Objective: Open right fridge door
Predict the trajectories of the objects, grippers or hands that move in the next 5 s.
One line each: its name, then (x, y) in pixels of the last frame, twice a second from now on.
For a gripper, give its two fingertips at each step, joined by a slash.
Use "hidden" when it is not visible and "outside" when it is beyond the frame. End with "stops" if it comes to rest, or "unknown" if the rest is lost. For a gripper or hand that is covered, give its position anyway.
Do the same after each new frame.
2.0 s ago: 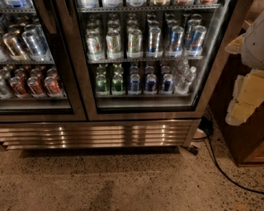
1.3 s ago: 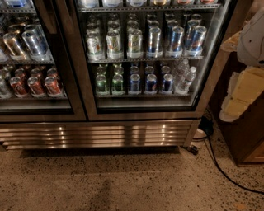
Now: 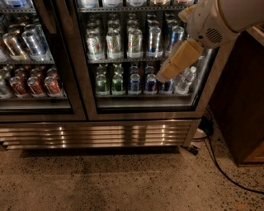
robot gripper: (160, 79)/(180, 15) (125, 63)/(148, 2) (118, 59)/(138, 1) (108, 52)/(124, 1) (99, 46)/(112, 0) (91, 42)/(102, 0) (83, 36)/(92, 0) (72, 31)/(80, 0) (62, 26)/(69, 0) (56, 25)/(62, 0) (54, 26)/(61, 0)

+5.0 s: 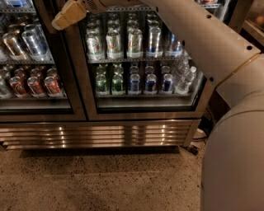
robot gripper: (54, 26)/(61, 0) (46, 20)/(52, 0) (38, 11)/(44, 0) (36, 8)/(42, 0) (45, 3)/(44, 0) (54, 0)/(47, 0) (56, 0)/(48, 0) (57, 0)/(49, 0) (57, 0)/(50, 0) (59, 0)/(52, 0) (63, 0)/(55, 0)

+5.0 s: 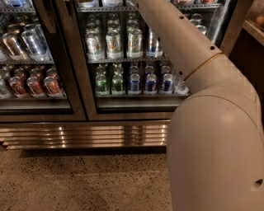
robot gripper: (63, 0)/(55, 0) (62, 0)/(54, 0) (59, 0)/(51, 0) (44, 6)/(44, 0) (30, 12)/(37, 0) (28, 15)/(36, 0) (27, 13)/(35, 0) (26, 12)/(33, 0) (24, 15)/(31, 0) (26, 17)/(33, 0) (32, 21)/(40, 0)

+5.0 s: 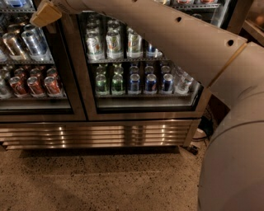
robot gripper: (32, 21)/(40, 0) (38, 20)/(45, 0) (44, 19)/(51, 0) (50, 9)/(56, 0) (52, 0)/(58, 0) (49, 0)/(56, 0) (49, 0)/(56, 0) (47, 0)/(53, 0) (31, 0)/(40, 0) (11, 1)/(23, 0) (2, 4)/(12, 0)

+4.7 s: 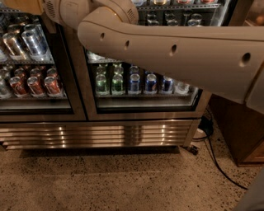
robot gripper: (4, 1)/(16, 0) (1, 5)/(10, 0) (2, 9)/(13, 0) (5, 15)/(19, 0) (8, 21)/(26, 0) (17, 19)/(33, 0) (26, 18)/(40, 0) (39, 21)/(50, 0) (40, 22)/(52, 0) (44, 21)/(55, 0) (47, 18)/(58, 0)

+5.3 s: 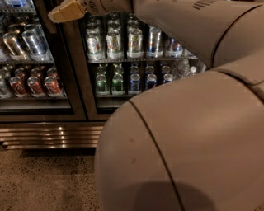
robot gripper: (49, 16)/(60, 0) (50, 15)/(60, 0) (49, 14)/(59, 0) (47, 12)/(57, 0) (42, 8)/(53, 0) (39, 4)/(51, 0) (42, 4)/(53, 0) (44, 5)/(55, 0) (45, 6)/(56, 0) stops

